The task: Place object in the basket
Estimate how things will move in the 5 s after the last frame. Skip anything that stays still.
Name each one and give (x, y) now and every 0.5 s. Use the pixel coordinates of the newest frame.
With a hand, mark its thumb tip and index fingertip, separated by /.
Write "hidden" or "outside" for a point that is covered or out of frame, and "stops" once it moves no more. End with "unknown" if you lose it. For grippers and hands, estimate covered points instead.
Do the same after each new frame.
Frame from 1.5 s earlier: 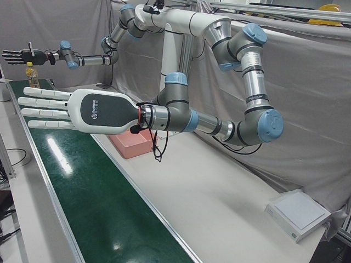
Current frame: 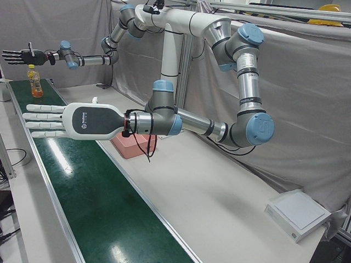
orange drink bottle with yellow cap: (35, 82) (36, 83) (36, 84) (37, 85) (37, 86) (38, 87) (39, 88) (40, 89) (41, 90) (41, 91) (42, 93)
right robot hand: (95, 98)/(27, 107) (93, 95)/(22, 102) (91, 92)/(17, 96) (86, 91)/(11, 97) (80, 91)/(6, 99) (75, 91)/(1, 101) (86, 102)/(11, 118) (99, 114)/(25, 137) (105, 121)/(36, 146) (105, 123)/(42, 145) (103, 120)/(39, 140)

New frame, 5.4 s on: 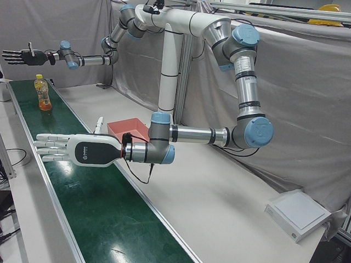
orange drink bottle with yellow cap: (43, 94) (43, 95) (44, 96) (45, 97) (46, 98) (47, 100) (48, 101) (49, 103) (50, 104) (51, 106) (51, 107)
right robot hand: (101, 118)/(37, 137) (99, 115)/(35, 132) (97, 118)/(34, 135) (95, 121)/(33, 138) (94, 122)/(32, 141) (93, 123)/(31, 142) (93, 122)/(31, 141) (93, 122)/(31, 141) (93, 122)/(31, 140) (91, 123)/(31, 139) (90, 125)/(31, 140)

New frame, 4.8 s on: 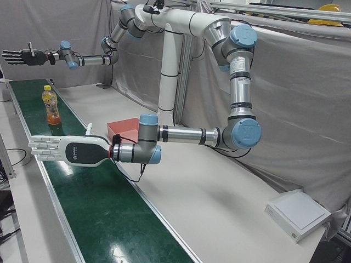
orange drink bottle with yellow cap: (51, 106) (52, 108) (53, 109) (54, 110) (55, 112) (56, 114) (57, 115) (59, 117) (60, 119) (61, 121) (62, 123)
right robot hand: (90, 124)/(31, 138) (90, 126)/(31, 142) (90, 128)/(31, 146) (90, 130)/(31, 149) (90, 130)/(31, 149) (90, 129)/(30, 148) (87, 125)/(28, 142) (84, 121)/(25, 136) (81, 117)/(22, 130) (81, 117)/(24, 129) (81, 117)/(25, 129)

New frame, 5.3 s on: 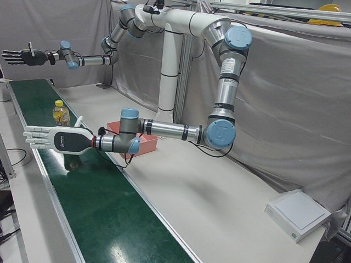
orange drink bottle with yellow cap: (63, 124) (64, 125) (65, 127) (66, 125) (68, 120) (78, 115) (91, 111) (104, 110) (116, 110) (122, 114) (121, 123)
right robot hand: (81, 117)/(25, 129) (82, 115)/(28, 126) (82, 112)/(30, 122) (81, 110)/(37, 117) (77, 107)/(49, 110) (85, 104)/(65, 104) (99, 101)/(80, 101) (111, 100)/(93, 101) (124, 100)/(105, 102) (133, 98)/(110, 100) (137, 96)/(108, 96)

